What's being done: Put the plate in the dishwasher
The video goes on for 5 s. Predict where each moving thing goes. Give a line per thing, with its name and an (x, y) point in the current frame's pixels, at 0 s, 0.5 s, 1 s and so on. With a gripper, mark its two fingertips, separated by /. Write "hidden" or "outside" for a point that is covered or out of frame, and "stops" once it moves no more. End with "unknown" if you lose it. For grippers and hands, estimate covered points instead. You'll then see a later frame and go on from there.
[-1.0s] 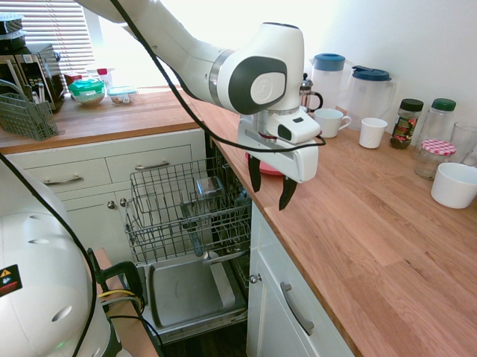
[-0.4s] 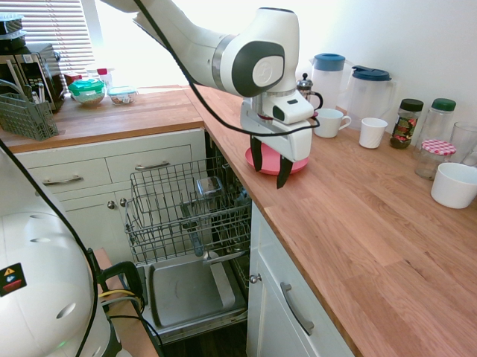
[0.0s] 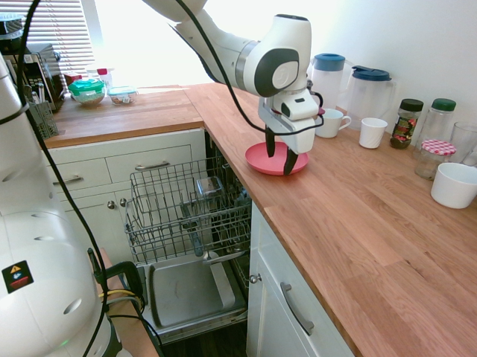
red plate: (277, 158) (277, 158) (277, 158) (276, 158) (275, 157) (276, 155) (271, 131) (247, 108) (210, 97) (190, 92) (185, 95)
gripper: (288, 172)/(274, 156) (300, 177)/(287, 159) (299, 178)/(286, 159) (298, 180)/(284, 161) (294, 176)/(288, 168) (293, 170)/(293, 169) (296, 137)/(296, 137) (261, 86)/(261, 86) (215, 69)/(215, 69) (196, 59)/(196, 59) (177, 65)/(177, 65)

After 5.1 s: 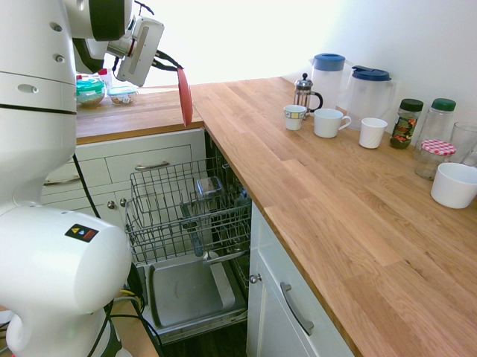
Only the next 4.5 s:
red plate: (185, 97) (184, 103) (177, 129) (175, 153) (174, 171) (175, 181) (176, 189) (176, 191) stops
gripper: (180, 67)/(180, 67) (181, 73)/(181, 73) (174, 104)/(174, 104) (173, 129)/(173, 129) (174, 147)/(174, 147) (174, 157)/(174, 157) (174, 165)/(174, 165) (176, 166)/(176, 166) (176, 168)/(173, 171) (172, 162)/(165, 171)

